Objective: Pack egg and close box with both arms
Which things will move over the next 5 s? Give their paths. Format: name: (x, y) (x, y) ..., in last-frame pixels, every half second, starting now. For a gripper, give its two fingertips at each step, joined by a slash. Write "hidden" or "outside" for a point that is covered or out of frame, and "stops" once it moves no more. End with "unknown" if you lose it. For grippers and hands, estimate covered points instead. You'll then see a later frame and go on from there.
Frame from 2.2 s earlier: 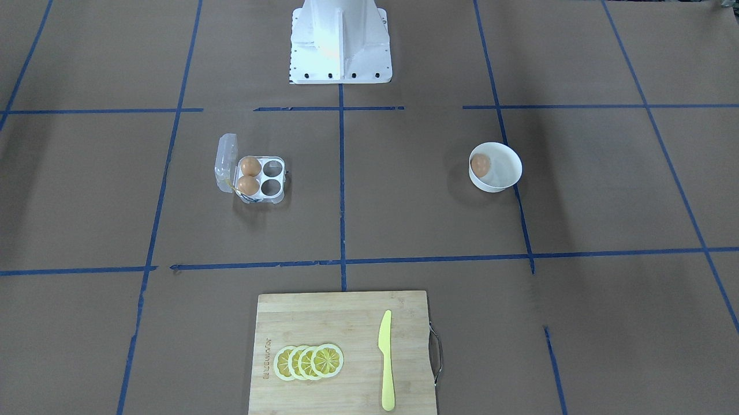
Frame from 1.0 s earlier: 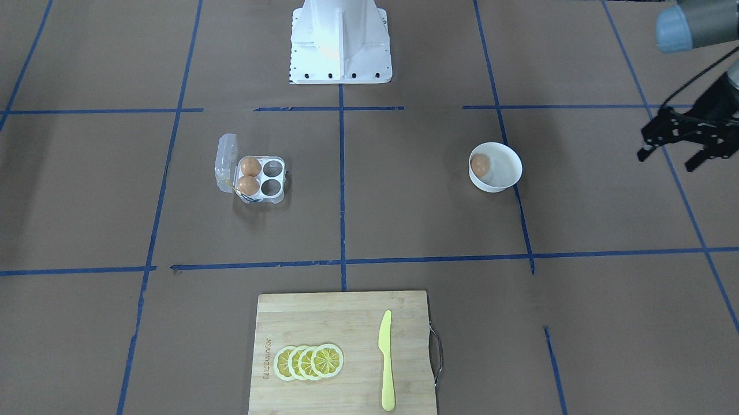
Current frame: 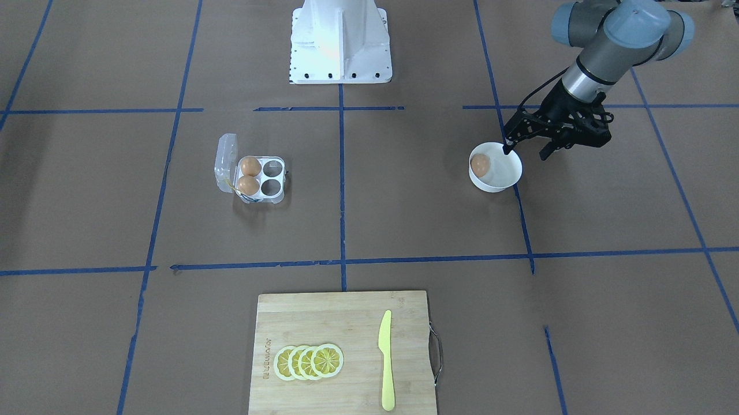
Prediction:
brown egg: (480, 165) (480, 165) (481, 166) (482, 167) (483, 167) (484, 167) (485, 167) (490, 162) (488, 157) (408, 163) (327, 169)
robot's left gripper: (541, 158)/(507, 152) (520, 167)/(489, 162) (509, 170)/(480, 165) (503, 172)/(473, 167) (502, 171)/(473, 167) (499, 170)/(471, 165) (495, 170)/(472, 166) (491, 169)/(474, 166) (500, 160)/(482, 156) (427, 172)/(408, 165) (317, 173)/(298, 163)

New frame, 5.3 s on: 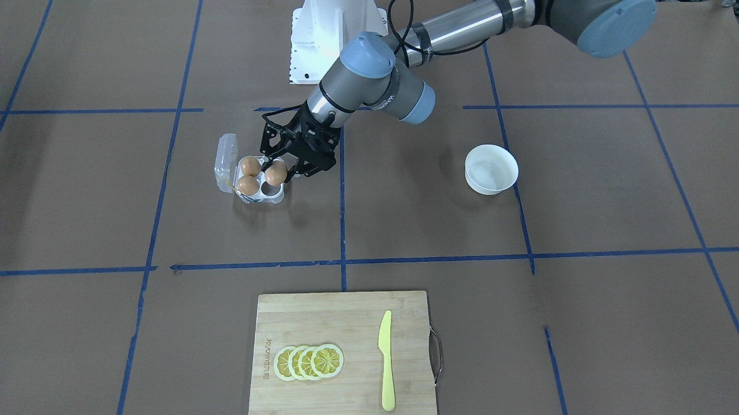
robot's left gripper: (285, 180)/(266, 170) (276, 178)/(257, 168) (279, 175)/(252, 162) (302, 183)/(262, 168) (363, 183)/(322, 170) (464, 188)/(418, 177) (557, 203)/(506, 191) (585, 208)/(534, 196) (635, 207)/(583, 195) (736, 205)/(679, 195) outside
robot's right gripper: outside outside outside outside (44, 192)/(2, 194) (161, 183)/(135, 186) (211, 167)/(211, 167) (287, 149)/(287, 149) (324, 143)/(314, 145) (244, 176)/(200, 182) (65, 182)/(4, 192)

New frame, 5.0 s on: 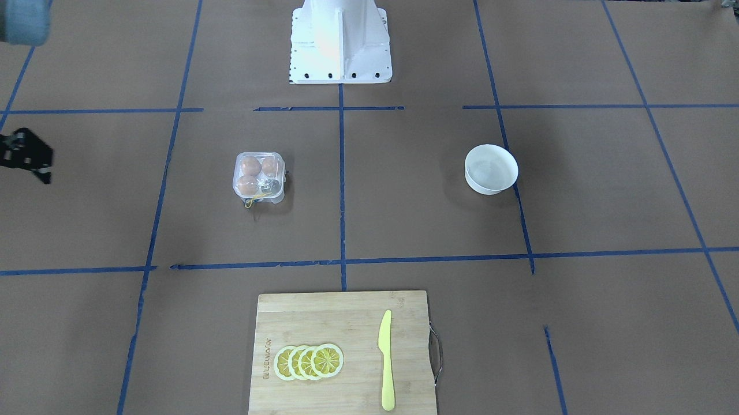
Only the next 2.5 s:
robot's right gripper: (46, 181)/outside outside outside stops

